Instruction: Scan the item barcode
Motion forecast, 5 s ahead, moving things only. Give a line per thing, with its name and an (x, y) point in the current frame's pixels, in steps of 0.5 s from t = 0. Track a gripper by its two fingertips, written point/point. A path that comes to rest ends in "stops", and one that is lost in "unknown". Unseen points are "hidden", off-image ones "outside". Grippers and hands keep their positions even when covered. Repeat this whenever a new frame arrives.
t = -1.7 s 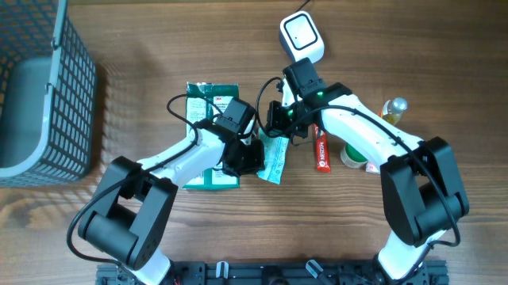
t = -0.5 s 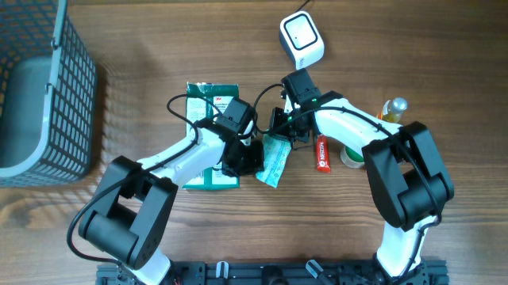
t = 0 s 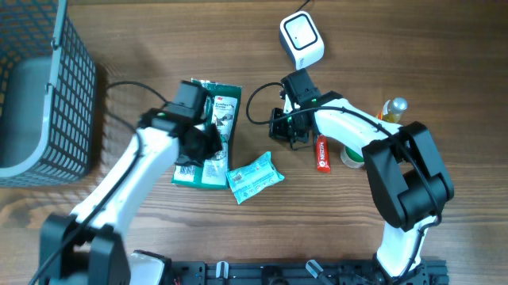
small teal wipes packet: (255, 177) (255, 177) (255, 177) (255, 179) (252, 180) (257, 176) (266, 169) stops
robot's left gripper: (213, 152)/(213, 152) (203, 149)/(203, 149) (232, 161)/(232, 161) (247, 170)/(247, 170) (247, 170)/(247, 170) (246, 169)/(246, 169) (252, 161)/(252, 161) (251, 166)/(251, 166) (244, 167)/(244, 167) (245, 169)/(246, 169) (249, 172)/(250, 172)
robot's right gripper: (271, 135)/(273, 136) (269, 137)/(294, 142) (283, 168)/(306, 171) (268, 175)/(285, 177) (265, 177)/(274, 179) (265, 177)/(266, 178) (276, 163)/(288, 165) stops

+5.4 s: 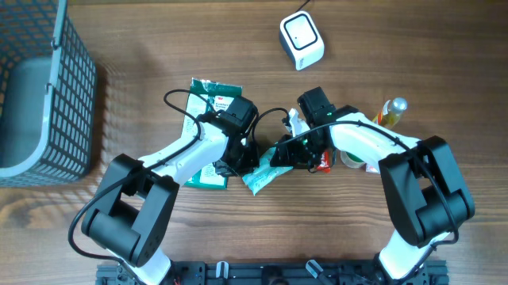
small teal wipes packet: (266, 169) (266, 168) (264, 166) (264, 166) (264, 166) (265, 166) (284, 115) (295, 54) hidden hidden hidden
robot's left gripper: (249, 172)/(250, 172) (249, 171)/(249, 171) (179, 116)/(190, 111) (163, 123)/(198, 107) stops
robot's right gripper: (272, 165)/(283, 166) (276, 165)/(279, 165) (277, 164)/(280, 165) (277, 164)/(280, 164) (278, 164)/(281, 165) (278, 164)/(281, 165) (300, 98)/(303, 97) (320, 27)/(323, 25) (322, 12)/(325, 9) (317, 27)/(320, 25) (300, 44)/(302, 42)

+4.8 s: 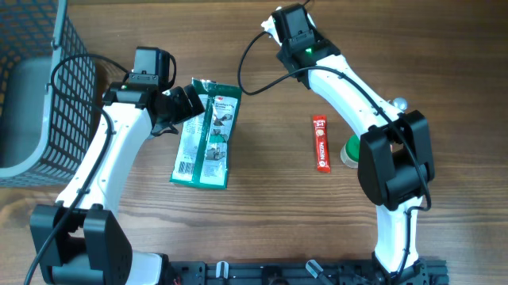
small teal wipes packet: hidden hidden hidden hidden (300, 163) (305, 168) (319, 170) (329, 171) stops
robot's left gripper: (163, 123)/(198, 107) (163, 123)/(198, 107) (163, 124)/(198, 107) (163, 124)/(198, 107) (163, 124)/(198, 107) (163, 124)/(198, 107) (163, 124)/(198, 107) (163, 124)/(198, 107) (163, 124)/(198, 107) (164, 119)/(198, 102) (175, 102)/(188, 98)
robot's right gripper: (302, 43)/(304, 41) (309, 56)/(313, 54) (296, 142)/(300, 142) (297, 156)/(300, 155) (292, 154)/(321, 149) (271, 145)/(277, 146) (301, 174)/(310, 176) (261, 166)/(284, 168) (251, 162)/(280, 163) (251, 162)/(270, 162) (253, 160)/(273, 160)

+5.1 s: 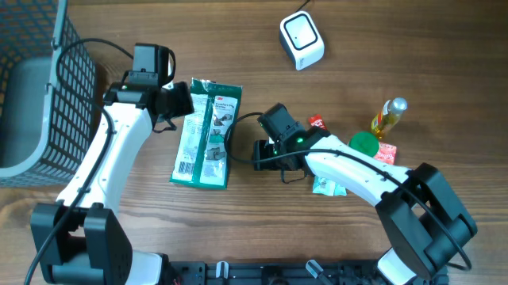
green 3M gloves package: (207, 134) (207, 134) (211, 138) (231, 151) (240, 155) (246, 158) (245, 158) (243, 159) (244, 146) (259, 81) (291, 32)
robot's left gripper: (173, 106)/(190, 102) (186, 123)/(192, 123) (191, 133)/(196, 132) (214, 146)/(218, 146) (228, 150)/(232, 150) (228, 150)/(232, 150) (228, 150)/(232, 150) (200, 128)/(230, 126) (175, 107)/(209, 101) stops
robot's right gripper: (253, 160)/(273, 160) (253, 159)/(274, 160) (252, 160)/(276, 160) (246, 167)/(265, 170) (246, 166)/(259, 172) (241, 167)/(251, 171) (242, 167)/(246, 168) (241, 170)/(241, 170) (245, 173)/(245, 173) (265, 89)/(265, 89) (283, 17)/(283, 16)

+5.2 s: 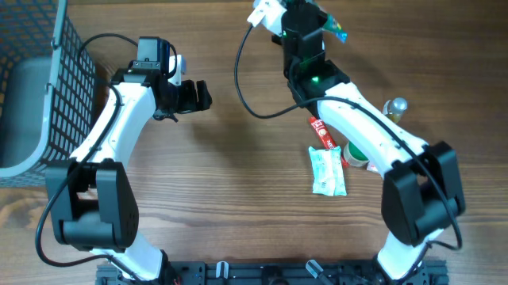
green 3M gloves package: (303, 13) (289, 15) (273, 25) (280, 41) (293, 60) (287, 123) (281, 145) (278, 147) stops
robot's right gripper: outside (283, 12)/(283, 11) (275, 32)/(275, 31) (279, 32)/(279, 32) (300, 46)/(301, 46) (284, 131)/(286, 131) (285, 142)/(302, 143) (277, 131)/(312, 133) (271, 117)/(306, 119) stops

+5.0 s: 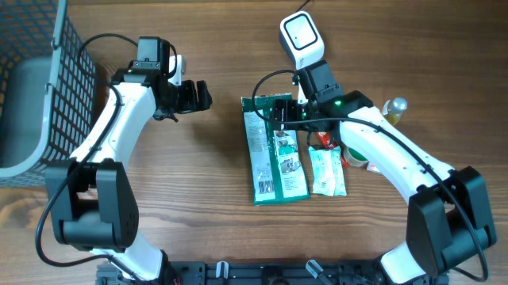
robot's left gripper: (175, 107)/(209, 101) (175, 107)/(209, 101) (175, 107)/(209, 101) (175, 107)/(209, 101) (175, 107)/(209, 101) (175, 107)/(209, 101) (175, 107)/(209, 101) (175, 107)/(209, 101) (155, 78)/(196, 74) (109, 96)/(164, 102) (127, 147)/(176, 151)
robot's right gripper: (271, 117)/(306, 119) (276, 100)/(312, 100) (392, 110)/(439, 113) (445, 175)/outside (369, 142)/(416, 135) (357, 149)/(400, 143) stops

